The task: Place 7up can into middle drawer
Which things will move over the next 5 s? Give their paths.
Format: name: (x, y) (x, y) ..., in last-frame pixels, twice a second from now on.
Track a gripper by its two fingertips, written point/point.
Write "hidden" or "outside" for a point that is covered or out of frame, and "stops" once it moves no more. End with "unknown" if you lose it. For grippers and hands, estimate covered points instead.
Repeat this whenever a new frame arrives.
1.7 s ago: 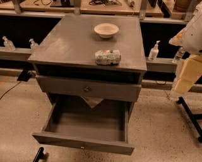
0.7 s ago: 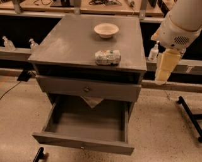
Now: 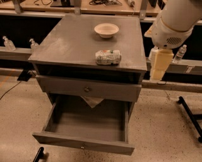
silver 7up can: (108, 58) (108, 58) (108, 58) (108, 58) (108, 58) (108, 58) (107, 59) (107, 59) (112, 63) (117, 70) (114, 79)
robot gripper with yellow fingers: (154, 81)/(145, 35) (136, 74)/(126, 31) (126, 72)/(118, 32) (122, 74)/(117, 37) (117, 76)/(115, 42) (114, 75)/(112, 44) (113, 71)/(110, 48) (112, 67)/(110, 51) (118, 71)/(116, 54) (122, 79)/(121, 61) (117, 89)/(118, 72)

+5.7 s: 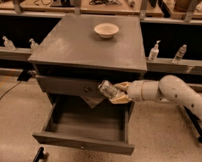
silver 7up can: (110, 91) (106, 97) (102, 104) (107, 116) (107, 121) (104, 121) (100, 122) (98, 122) (98, 122) (98, 122) (99, 122)
robot gripper with yellow fingers: (111, 101)/(115, 86) (107, 107)/(110, 92) (103, 114)/(105, 98) (108, 125)/(110, 110) (108, 129)/(110, 114) (106, 129)/(107, 115) (103, 129)/(104, 115) (100, 129)/(101, 116) (100, 129)/(100, 116) (101, 129)/(101, 116) (101, 128)/(103, 116)

